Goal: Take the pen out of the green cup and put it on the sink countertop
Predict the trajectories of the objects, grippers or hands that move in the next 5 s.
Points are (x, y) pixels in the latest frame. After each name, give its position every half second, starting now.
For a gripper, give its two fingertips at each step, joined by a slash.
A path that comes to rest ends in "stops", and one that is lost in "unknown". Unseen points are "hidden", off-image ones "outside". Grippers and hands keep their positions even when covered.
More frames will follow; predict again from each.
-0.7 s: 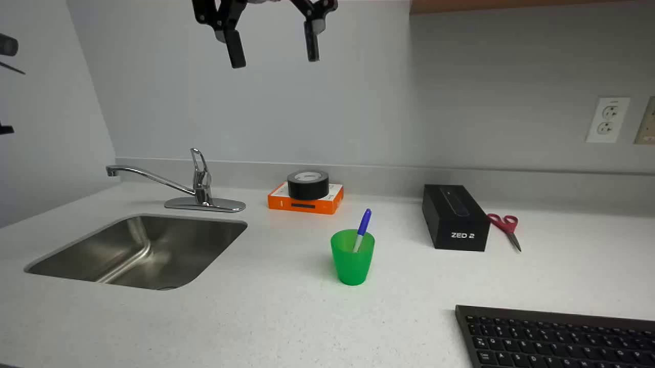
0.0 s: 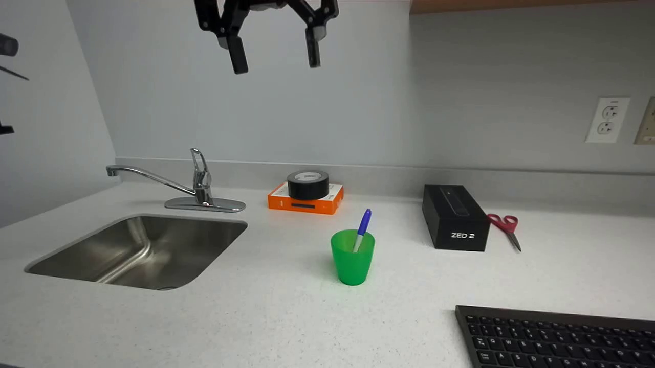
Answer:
blue-capped pen: (357, 243) (357, 243) (357, 243) (357, 243) (357, 243) (358, 244) (363, 246) (359, 242) (323, 215) (288, 194) (271, 243)
green plastic cup: (352, 257) (352, 257) (352, 257) (352, 257) (352, 257) (353, 257) (361, 260) (366, 262) stops
black robot gripper: (242, 73)/(315, 66) (285, 152)/(350, 148) (311, 200)/(371, 199) (318, 208)/(376, 209) (331, 218)/(385, 222) (342, 219)/(386, 226) (355, 220)/(380, 224) (359, 215)/(368, 217) (323, 187)/(333, 189) (288, 165)/(299, 167) (274, 215)/(285, 217)

